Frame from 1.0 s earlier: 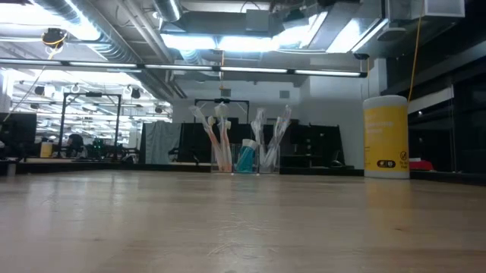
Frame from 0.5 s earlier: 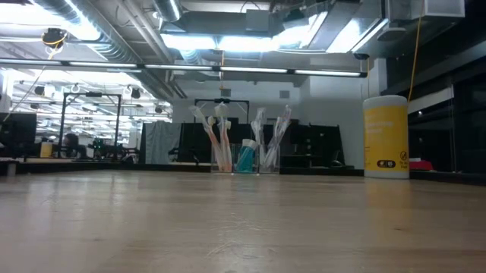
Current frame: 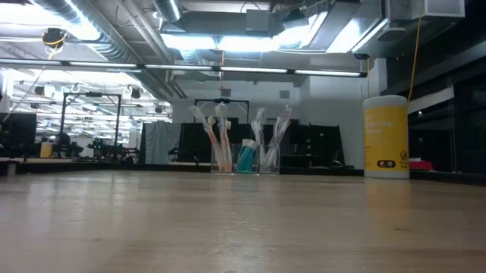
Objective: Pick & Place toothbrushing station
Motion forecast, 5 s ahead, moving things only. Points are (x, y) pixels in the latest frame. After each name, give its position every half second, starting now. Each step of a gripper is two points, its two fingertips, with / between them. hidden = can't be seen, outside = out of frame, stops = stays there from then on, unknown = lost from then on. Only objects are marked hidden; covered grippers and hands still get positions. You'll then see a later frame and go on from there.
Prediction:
orange wrapped toothbrush: hidden hidden (220, 22) (223, 75) (223, 108) (224, 129) (228, 140) (229, 141) stops
robot's left gripper: outside outside outside (228, 60)/(228, 60) (224, 101)/(224, 101) (233, 107)/(234, 106) (228, 129)/(231, 129) (227, 58)/(237, 50) (176, 1)/outside (171, 3)/outside (161, 35)/(157, 22)
robot's right gripper: outside outside outside outside outside outside outside outside outside (418, 1)/(405, 19) (408, 56)/(395, 64)

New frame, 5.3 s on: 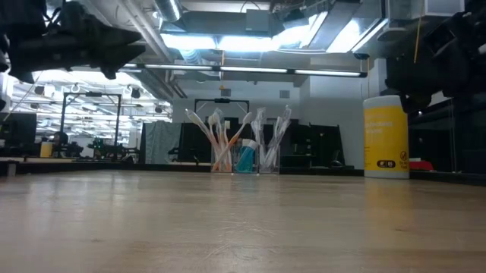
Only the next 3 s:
robot's left gripper: (148, 50)/(144, 38) (145, 65)/(140, 53) (139, 93)/(139, 81) (133, 101)/(134, 78) stops
robot's right gripper: (398, 74)/(387, 82) (393, 68)/(384, 78) (378, 73)/(374, 81) stops

